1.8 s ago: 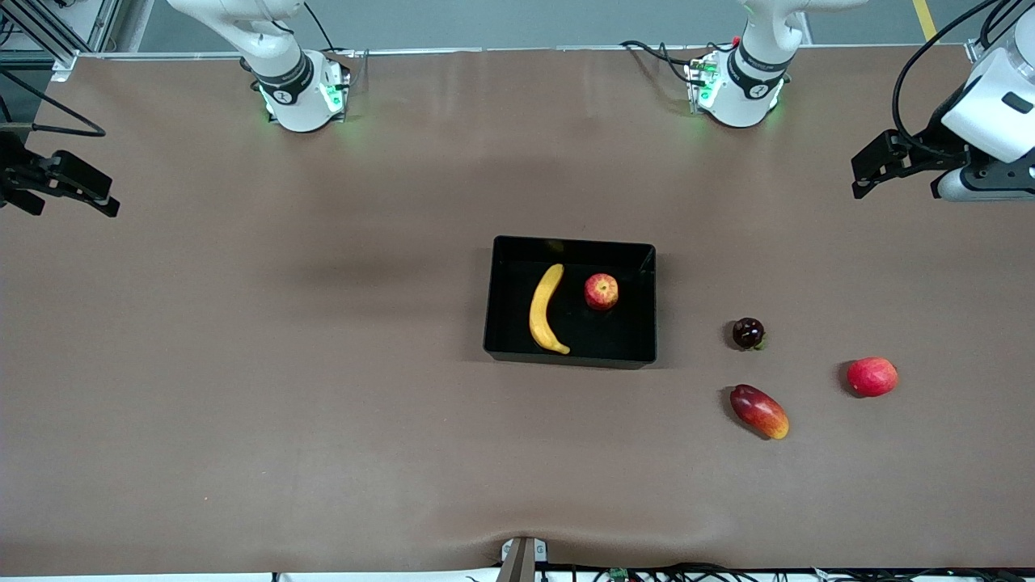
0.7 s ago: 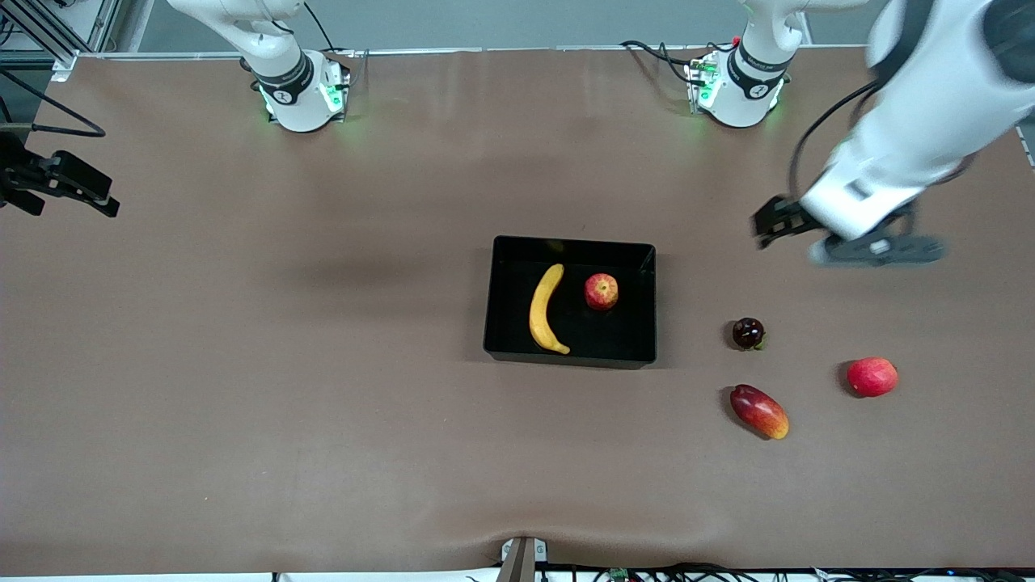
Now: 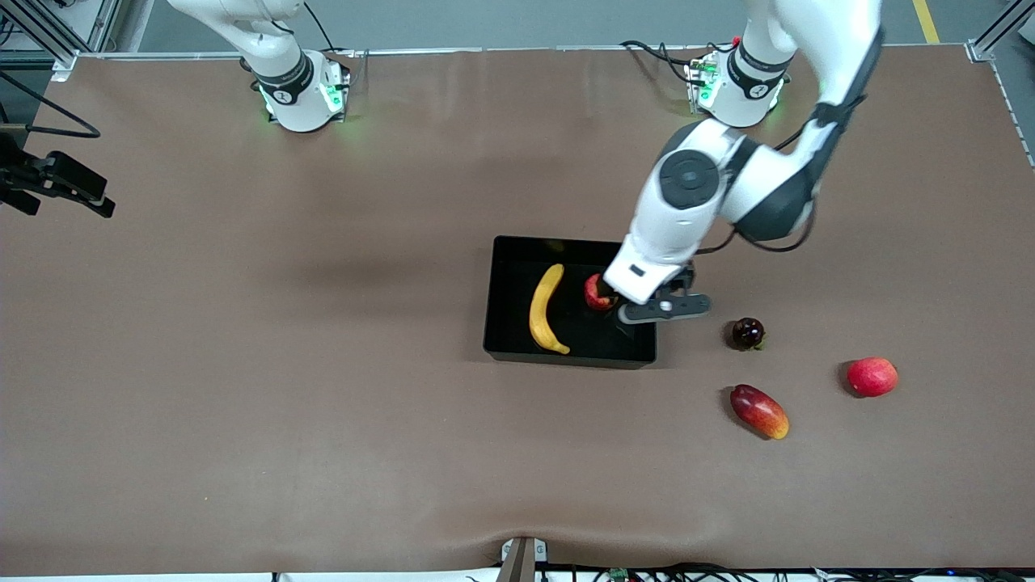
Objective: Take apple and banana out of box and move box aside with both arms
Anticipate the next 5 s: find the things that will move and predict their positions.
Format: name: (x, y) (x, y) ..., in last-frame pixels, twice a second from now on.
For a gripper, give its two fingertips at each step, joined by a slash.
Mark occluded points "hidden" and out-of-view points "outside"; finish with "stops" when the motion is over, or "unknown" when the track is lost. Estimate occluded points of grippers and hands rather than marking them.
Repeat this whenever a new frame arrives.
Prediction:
red-yellow apple: (602, 291) (602, 291) (602, 291) (603, 292) (626, 305) (713, 338) (800, 369) (817, 377) (816, 362) (821, 342) (826, 336)
robot's left gripper: (612, 300)/(662, 294) (580, 299)/(624, 292) (576, 296)/(618, 290) (582, 295)/(612, 290) (598, 303)/(632, 298) (695, 339)/(735, 338) (791, 366)/(831, 366) (804, 383)/(839, 383) (799, 362)/(831, 362) (802, 334)/(835, 335) (811, 334)/(846, 336)

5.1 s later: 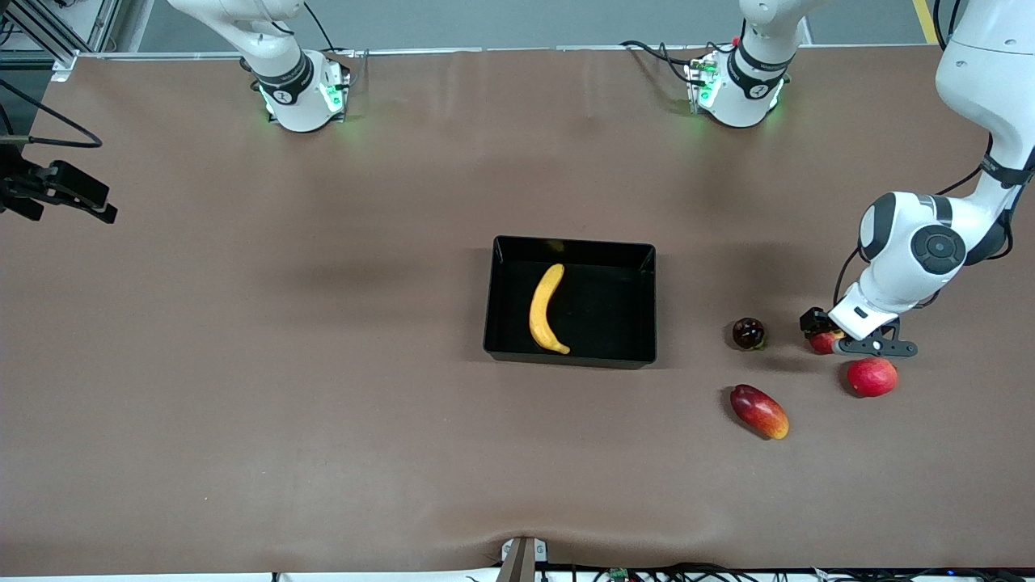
yellow banana: (543, 309) (543, 309) (543, 309) (543, 309) (543, 309) (543, 309) (545, 311) (561, 323) (602, 341) (707, 375) (801, 395)
robot's left gripper: (809, 335)/(849, 338) (802, 348)/(852, 355) (712, 327)/(763, 341) (578, 304)/(624, 319) (527, 294)/(569, 304) (521, 297)/(560, 304) (531, 307)/(547, 309) (547, 322)/(564, 324) (575, 334)/(594, 334) (679, 371)/(700, 370) (790, 393)/(810, 393)
robot's right gripper: (48, 216)/(114, 218) (48, 216)/(114, 218) (48, 216)/(114, 218) (47, 216)/(113, 219) (53, 222)/(118, 224) (53, 224)/(118, 227) (114, 271)/(169, 274) (114, 274)/(169, 277) (160, 276)/(206, 279) (261, 280)/(309, 286) (399, 300)/(444, 308)

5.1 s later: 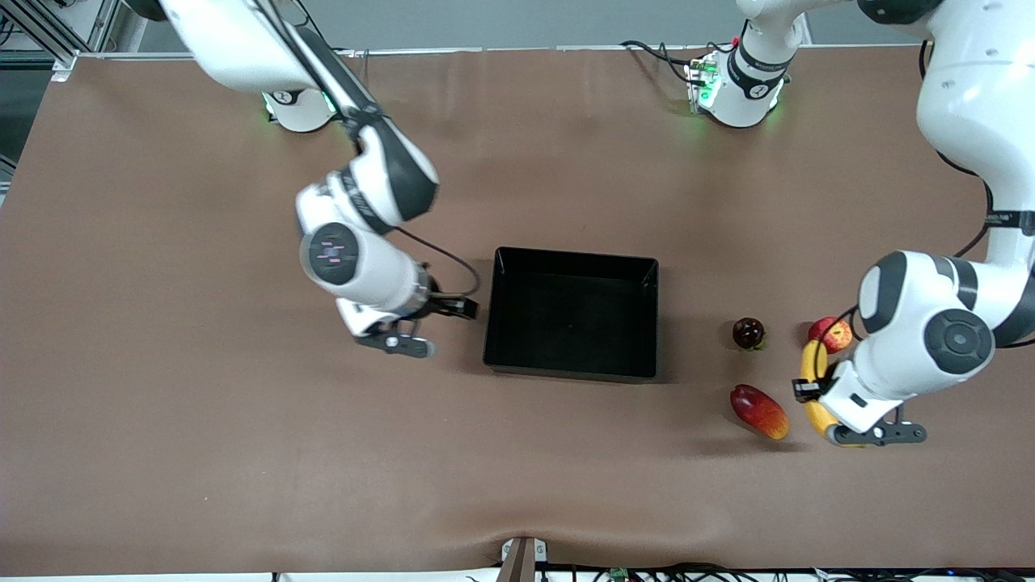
black box: (572, 314) (573, 314) (573, 317) (557, 328) (493, 334) (378, 337) (281, 333) (241, 331) (232, 332) stops
robot's left gripper: (801, 398)/(820, 398) (801, 412)/(818, 412) (806, 414)/(823, 414) (789, 413)/(811, 413) (794, 418)/(839, 417) (798, 404)/(851, 406) (844, 372)/(911, 372) (867, 286)/(942, 282) (862, 230)/(934, 225) (863, 197)/(934, 190) (859, 198)/(929, 192)
robot's right gripper: (421, 305)/(466, 313) (479, 314)/(515, 321) (492, 321)/(496, 322) (476, 317)/(479, 318) (409, 322)/(411, 323) (287, 333)/(290, 334) (189, 336)/(192, 336) (142, 341)/(144, 341) (146, 344)/(148, 344) (133, 342)/(154, 340) (72, 372)/(114, 362)

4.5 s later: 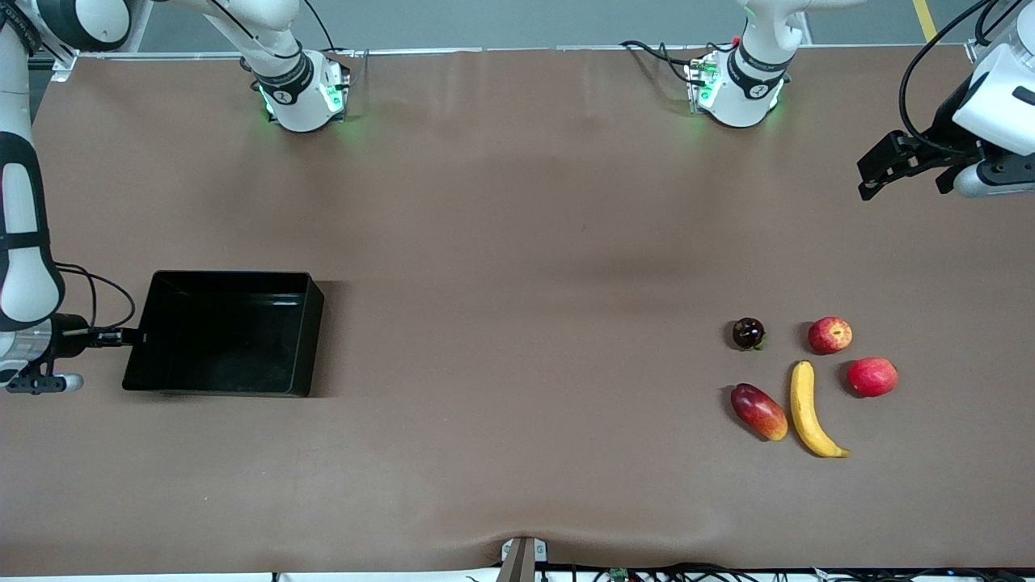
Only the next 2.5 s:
robot's left gripper: (863, 197)/(934, 190) (859, 198)/(929, 192) (864, 194)/(936, 194) (869, 188)/(941, 189) (870, 174)/(943, 174) (873, 168)/(948, 168)
robot's right gripper: (135, 341)/(154, 340) (75, 369)/(116, 361) (27, 422)/(83, 403) (65, 418)/(131, 400) (42, 308)/(111, 295) (69, 228)/(133, 231)

